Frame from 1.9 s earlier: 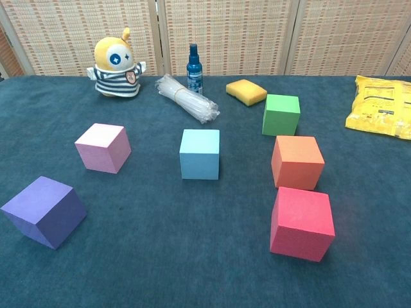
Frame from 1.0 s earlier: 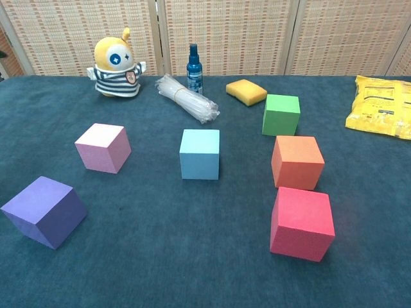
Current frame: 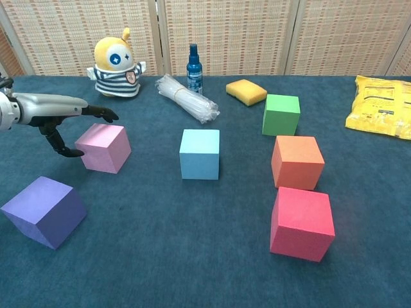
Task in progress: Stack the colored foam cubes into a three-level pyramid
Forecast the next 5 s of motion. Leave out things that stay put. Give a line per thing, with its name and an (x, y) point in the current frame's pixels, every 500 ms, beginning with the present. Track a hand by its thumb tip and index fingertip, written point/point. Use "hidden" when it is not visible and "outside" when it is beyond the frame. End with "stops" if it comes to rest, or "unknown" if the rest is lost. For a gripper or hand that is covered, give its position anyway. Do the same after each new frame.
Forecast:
pink foam cube: (103, 148) (120, 145) (141, 145) (156, 152) (163, 152) stops
left robot hand: (83, 153)/(118, 119) (103, 147)/(129, 120) (127, 149)/(146, 123) (145, 155)/(161, 125) (154, 156)/(170, 123) (158, 157)/(174, 124) (158, 160)/(178, 122) (140, 152)/(162, 109) (102, 127)/(125, 79) (77, 119)/(100, 69) (72, 118)/(95, 68)
right robot hand: outside outside outside outside outside outside outside outside (408, 157)/(374, 87) (347, 172)/(321, 115) (311, 172)/(295, 129)

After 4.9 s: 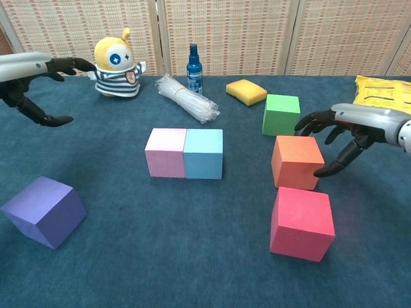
orange foam cube: (297, 162) (292, 155) (265, 147) (247, 153) (243, 153) (238, 153) stops
left robot hand: (73, 119)/(96, 69) (70, 117)/(93, 67) (67, 114)/(89, 63) (64, 116)/(86, 65) (64, 117)/(86, 66) (64, 119)/(87, 68) (65, 120)/(88, 70) (66, 122)/(90, 73) (69, 124)/(94, 75) (69, 119)/(94, 72) (20, 153)/(66, 104)
right robot hand: (315, 174)/(295, 129) (299, 165)/(291, 130) (271, 154)/(263, 123) (251, 160)/(245, 129) (247, 160)/(241, 129) (242, 160)/(236, 129) (239, 162)/(234, 130) (239, 166)/(230, 124) (242, 164)/(229, 113) (301, 118)/(283, 55) (377, 44)/(368, 8)

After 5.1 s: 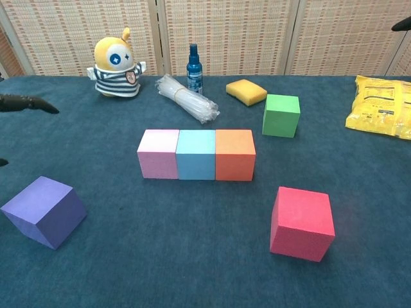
purple foam cube: (46, 212) (46, 212) (46, 212) (54, 195) (86, 101) (151, 101) (166, 111) (170, 120) (168, 124) (170, 124) (175, 121)
left robot hand: (8, 162)/(58, 112) (0, 207)/(54, 156) (12, 223)/(72, 173) (34, 205)/(74, 167) (71, 105)/(96, 69) (143, 103)/(161, 73) (163, 113)/(178, 84) (169, 123)/(184, 87) (165, 130)/(186, 92) (156, 128)/(180, 92) (166, 126)/(184, 94)
right robot hand: (392, 29)/(385, 0) (394, 33)/(389, 0) (401, 37)/(398, 0) (406, 36)/(403, 0) outside outside outside outside outside outside outside

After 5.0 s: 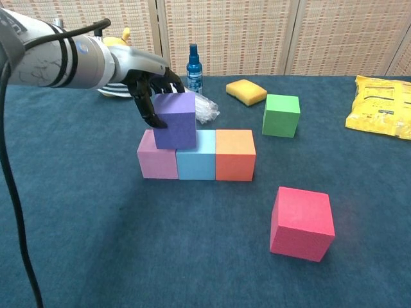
green foam cube: (281, 116) (281, 116) (281, 116) (281, 116) (281, 116) (281, 116) (281, 116) (281, 116) (281, 116) (278, 111) (271, 99)
left robot hand: (166, 126)/(184, 94) (168, 128)/(186, 95) (168, 130)/(187, 96) (167, 132)/(187, 97) (166, 135)/(189, 97) (153, 127)/(179, 85) (111, 106)/(136, 56) (64, 103)/(86, 53) (39, 99)/(58, 47) (16, 91)/(35, 34) (3, 93)/(19, 37)
right robot hand: outside outside outside outside outside outside outside (329, 115)/(319, 73) (296, 122)/(291, 91) (285, 118)/(285, 91) (281, 106)/(276, 75)

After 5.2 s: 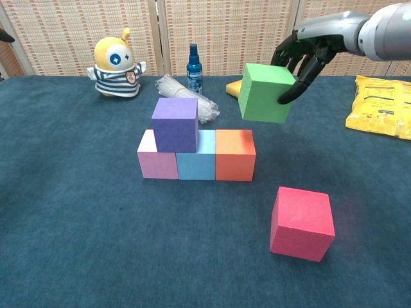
green foam cube: (266, 93) (239, 108) (222, 117) (223, 119) (220, 123) (218, 124) (220, 124) (217, 124) stops
left robot hand: (0, 96)/(14, 40) (0, 107)/(13, 52) (0, 112)/(8, 58) (0, 114)/(10, 60) (0, 116)/(9, 62) (0, 117)/(9, 63) (0, 119)/(11, 65) (0, 120)/(10, 66) (0, 121)/(9, 67) (0, 122)/(9, 68) (0, 123)/(12, 69)
right robot hand: (279, 101)/(271, 67) (251, 116)/(243, 82) (230, 125)/(227, 91) (231, 126)/(228, 92) (229, 132)/(225, 97) (227, 133)/(225, 98) (228, 133)/(227, 98) (225, 133)/(225, 98) (224, 133)/(223, 98) (222, 133)/(221, 96) (225, 134)/(219, 90)

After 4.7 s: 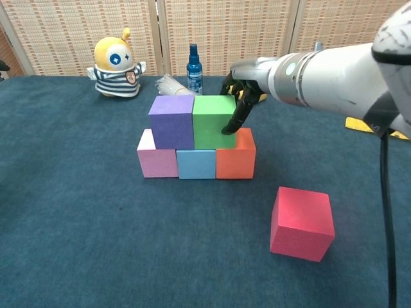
red foam cube: (301, 224) (301, 224) (301, 224) (301, 224) (301, 224) (301, 224) (301, 224) (301, 223) (303, 218) (297, 172) (266, 83)
right robot hand: (222, 132)/(220, 95) (226, 135)/(219, 87) (227, 137)/(218, 88) (228, 144)/(218, 90) (258, 105)/(243, 44) (345, 146)/(308, 67) (334, 210)/(295, 130) (319, 246)/(282, 169) (311, 239)/(284, 173) (310, 191)/(288, 135) (281, 99)/(258, 43)

